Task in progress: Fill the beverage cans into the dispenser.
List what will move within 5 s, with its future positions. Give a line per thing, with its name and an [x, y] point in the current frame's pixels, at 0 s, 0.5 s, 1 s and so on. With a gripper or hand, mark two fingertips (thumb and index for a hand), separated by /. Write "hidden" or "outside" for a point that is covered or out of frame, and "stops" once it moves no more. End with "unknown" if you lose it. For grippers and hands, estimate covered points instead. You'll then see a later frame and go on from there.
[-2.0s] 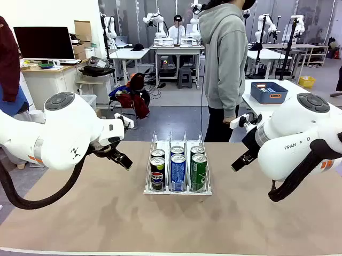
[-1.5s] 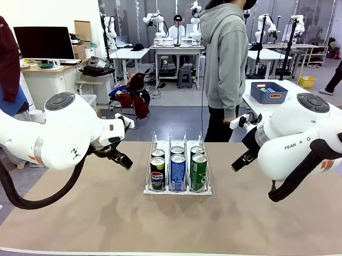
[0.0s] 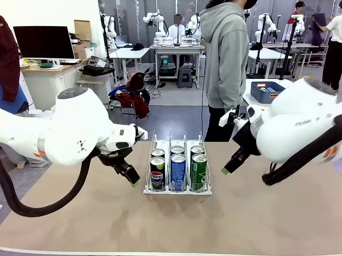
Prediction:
robot's left gripper: [135, 185]/[121, 172] [125, 165]/[113, 153] [122, 159]/[110, 148] [114, 137]/[106, 134] [93, 90]/[86, 92] [86, 63]/[78, 66] [87, 66]/[79, 69] [87, 66]/[79, 69] [86, 58]/[78, 58] [83, 48]/[75, 46] [83, 47]/[75, 46]
robot's right gripper: [237, 158]/[224, 172] [246, 145]/[238, 158] [250, 140]/[241, 153] [263, 116]/[252, 124] [282, 82]/[272, 87] [296, 63]/[284, 68] [296, 63]/[284, 67] [296, 63]/[284, 67] [291, 56]/[281, 63] [292, 49]/[282, 56] [290, 49]/[281, 56]

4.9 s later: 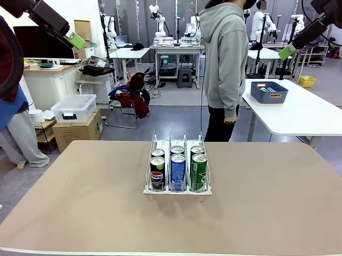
blue plastic bin: [269, 92] [269, 92] [269, 92] [269, 92] [269, 92] [269, 92] [265, 83] [255, 78] [241, 83] [219, 91] [185, 94]
black Pepsi can: [264, 91] [264, 91] [264, 91] [264, 91] [264, 91] hidden hidden hidden [236, 83] [214, 90] hidden
green soda can: [270, 91] [270, 91] [270, 91] [270, 91] [270, 91] hidden hidden hidden [251, 81] hidden hidden
hand on the left: [236, 122]/[233, 124] [236, 122]/[233, 124] [236, 122]/[233, 124] [236, 122]/[233, 124] [240, 117]/[236, 120] [272, 97]/[271, 102] [273, 83]/[274, 87] [256, 76]/[256, 81] [224, 79]/[224, 84] [196, 82]/[195, 89] [158, 82]/[154, 90]
hand on the right: outside outside outside outside outside outside outside [256, 70]/[259, 70] [252, 76]/[256, 75] [238, 84]/[244, 84] [212, 83]/[216, 98]

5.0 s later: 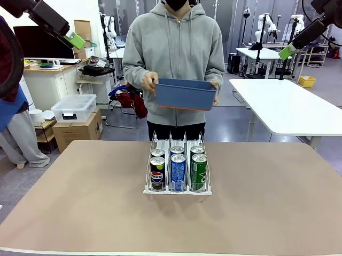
blue plastic bin: [185, 94] [169, 97] [162, 100] [162, 98] [163, 97] [163, 97] [167, 96] [177, 95] stops
black Pepsi can: hidden [163, 96] [161, 97] [161, 96] [161, 95] [159, 95] [156, 82] [137, 46] [104, 77] [108, 78] [112, 79]
green soda can: hidden hidden hidden hidden hidden hidden [172, 97] [181, 95] [181, 96] [179, 96] [177, 96]
hand on the left: [158, 82]/[154, 90] [142, 87]/[138, 94] [136, 91]/[131, 97] [145, 89]/[144, 94] [153, 87]/[156, 90] [157, 88]/[154, 92] [154, 78]/[158, 86] [139, 53]/[145, 57] [114, 73]/[99, 86] [118, 74]/[103, 87] [123, 75]/[106, 89]
hand on the right: [212, 83]/[216, 98] [197, 85]/[203, 100] [189, 86]/[196, 103] [189, 84]/[198, 101] [190, 82]/[200, 100] [191, 81]/[200, 100] [194, 82]/[203, 101] [203, 81]/[212, 98] [200, 81]/[210, 98] [201, 82]/[210, 99] [203, 82]/[210, 100]

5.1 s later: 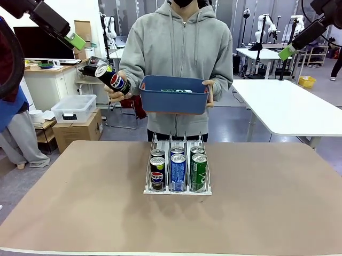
hand on the left: [124, 76]/[107, 89] [126, 78]/[108, 90] [128, 79]/[110, 90] [130, 80]/[112, 91] [130, 79]/[112, 90] [129, 78]/[110, 88] [128, 77]/[109, 87] [127, 76]/[108, 86] [126, 75]/[108, 85] stops
robot's left gripper: [83, 47]/[75, 46] [83, 49]/[76, 47] [97, 54]/[86, 50] [106, 65]/[94, 60] [108, 66]/[96, 61] [113, 67]/[100, 58] [115, 71]/[103, 62] [114, 75]/[103, 66] stops

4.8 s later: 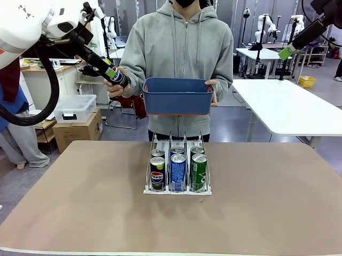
blue plastic bin: [178, 96] [178, 96] [177, 95] [177, 94] [175, 93] [174, 92] [171, 91] [166, 91] [172, 90] stops
black Pepsi can: [112, 75] [111, 75] [111, 75] [111, 75] [111, 75] [111, 75] [111, 75] [111, 75] [109, 77] [113, 91] [116, 110]
green soda can: hidden hidden hidden hidden hidden hidden hidden [168, 89] [174, 89] stops
hand on the left: [125, 74]/[106, 84] [125, 73]/[105, 83] [124, 73]/[105, 83] [125, 73]/[107, 85] [127, 76]/[118, 97] [130, 79]/[128, 108] [131, 79]/[133, 107] [130, 78]/[135, 98] [138, 78]/[141, 97] [139, 79]/[140, 99] [142, 79]/[141, 99]
hand on the right: [205, 83]/[214, 101] [206, 83]/[215, 102] [205, 82]/[214, 101] [205, 81]/[214, 101] [203, 80]/[212, 100] [202, 79]/[211, 99] [198, 79]/[208, 97] [193, 78]/[203, 96] [200, 76]/[208, 94] [200, 78]/[207, 97] [201, 78]/[208, 97]
robot's left gripper: [113, 75]/[101, 65] [113, 75]/[102, 66] [112, 74]/[105, 68] [112, 74]/[104, 68] [112, 74]/[104, 68] [112, 75]/[104, 69] [112, 75]/[104, 69] [112, 75]/[104, 69] [111, 77]/[103, 71] [114, 90]/[105, 82] [118, 114]/[110, 103]

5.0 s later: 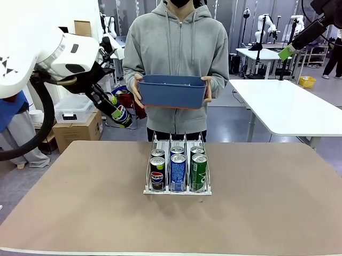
blue plastic bin: [172, 92] [176, 92] stops
black Pepsi can: [116, 110] [117, 113] [129, 127] [142, 141] [151, 155] [154, 163] [151, 162] [149, 162] [153, 167] [154, 173] [154, 177]
hand on the left: [142, 79]/[141, 99] [145, 79]/[145, 99] [145, 79]/[145, 99] [146, 79]/[145, 99] [147, 79]/[146, 98] [148, 79]/[146, 98] [148, 78]/[145, 98] [146, 76]/[145, 99] [153, 82]/[148, 101] stops
hand on the right: [201, 78]/[208, 97] [204, 79]/[211, 97] [204, 79]/[212, 97] stops
robot's left gripper: [118, 114]/[110, 103] [117, 117]/[110, 106] [118, 122]/[110, 112] [140, 145]/[129, 133] [153, 159]/[144, 145] [155, 166]/[147, 150] [156, 166]/[146, 151] [150, 164]/[146, 159] [159, 172]/[148, 159] [159, 177]/[149, 164] [159, 181]/[150, 168]

